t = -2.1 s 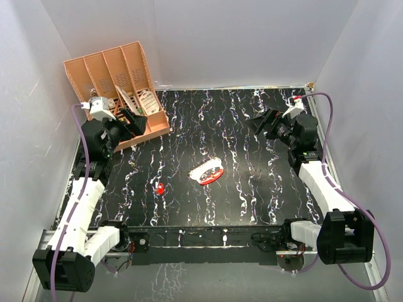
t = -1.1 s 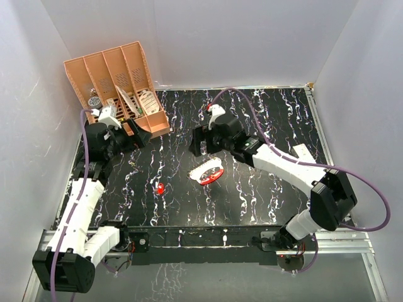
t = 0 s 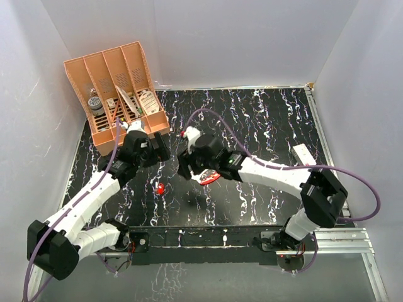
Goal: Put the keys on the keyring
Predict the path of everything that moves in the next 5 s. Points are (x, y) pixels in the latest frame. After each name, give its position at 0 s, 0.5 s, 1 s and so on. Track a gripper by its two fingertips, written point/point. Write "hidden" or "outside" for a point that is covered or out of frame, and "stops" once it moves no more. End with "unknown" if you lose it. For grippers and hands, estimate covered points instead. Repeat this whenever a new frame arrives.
robot's left gripper: (149, 159)/(170, 152) (130, 148)/(148, 135) (125, 147)/(143, 134) (123, 147)/(140, 133) (122, 147)/(139, 133) (124, 147)/(141, 135) (133, 142)/(149, 134) (126, 145)/(142, 133) (124, 147)/(140, 135) stops
robot's right gripper: (179, 172)/(188, 165) (167, 197)/(171, 191) (155, 197)/(158, 191) (155, 197)/(156, 193) (157, 194)/(157, 193) (158, 189)/(158, 189) (172, 145)/(175, 141) (162, 198)/(166, 191) (158, 199)/(162, 192) (158, 195)/(160, 191) (159, 190)/(159, 190)

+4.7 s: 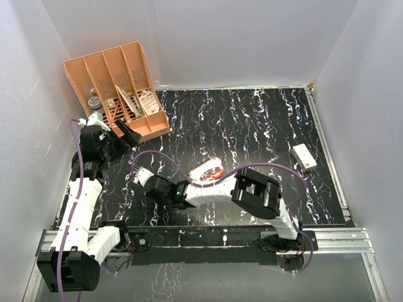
red-tagged key: hidden hidden hidden (200, 138) (209, 144) (227, 142) (235, 142) (236, 146) (236, 149) stops
robot's left gripper: (123, 147)/(140, 134) (123, 146)/(140, 134) (134, 144)/(149, 136) (143, 136)/(153, 132) (157, 137)/(167, 134) (185, 152)/(199, 150) (188, 158)/(203, 157) (193, 158)/(206, 159) (197, 160)/(203, 160) (198, 162)/(202, 162) (199, 163)/(200, 163)
robot's right gripper: (159, 193)/(160, 192) (163, 183)/(163, 183) (172, 147)/(172, 147) (195, 137)/(195, 137) (208, 149)/(208, 149) (225, 139)/(225, 139) (237, 139)/(237, 139) (236, 146)/(236, 146) (236, 148)/(236, 148) stops

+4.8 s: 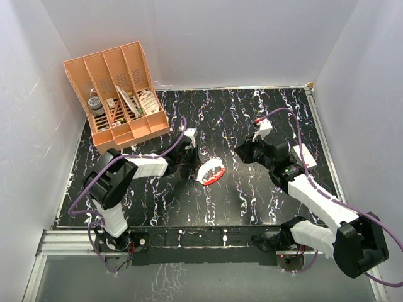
red-tagged key: (236, 150) (235, 151) (232, 154) (231, 155) (230, 157) (230, 159) (229, 162) (229, 164) (227, 164) stops
robot's left gripper: (199, 163)/(201, 163) (200, 152)/(201, 152) (197, 158)/(206, 160) (198, 161)/(207, 163) (201, 160)/(209, 162) (200, 160)/(209, 162) (204, 151)/(213, 154) (203, 153)/(213, 155) (202, 158)/(212, 160) (200, 162)/(210, 165) (199, 161)/(209, 164)
robot's right gripper: (235, 149)/(235, 149) (235, 149)/(235, 149) (231, 153)/(231, 153) (231, 153)/(231, 153) (230, 155)/(230, 155) (227, 164)/(227, 164) (226, 158)/(227, 158) (228, 159)/(228, 159) (226, 161)/(226, 161) (224, 161)/(224, 161) (221, 161)/(221, 161)

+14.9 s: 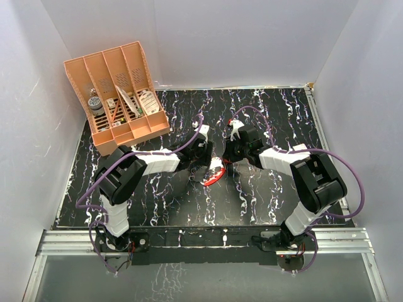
robot's left gripper: (199, 157)/(209, 160) (199, 157)/(209, 160) (199, 158)/(209, 160) (197, 159)/(207, 161) (197, 159)/(206, 162) (193, 161)/(202, 163) (192, 161)/(201, 163) (192, 161)/(201, 163) (194, 162)/(204, 165) (199, 160)/(209, 164) (200, 159)/(210, 163)
robot's right gripper: (223, 156)/(223, 156) (224, 157)/(224, 157) (227, 151)/(227, 151) (227, 156)/(227, 156) (227, 157)/(227, 157) (225, 159)/(225, 159) (223, 160)/(223, 160) (221, 162)/(221, 162) (221, 161)/(221, 161) (219, 157)/(219, 157) (214, 156)/(214, 156)

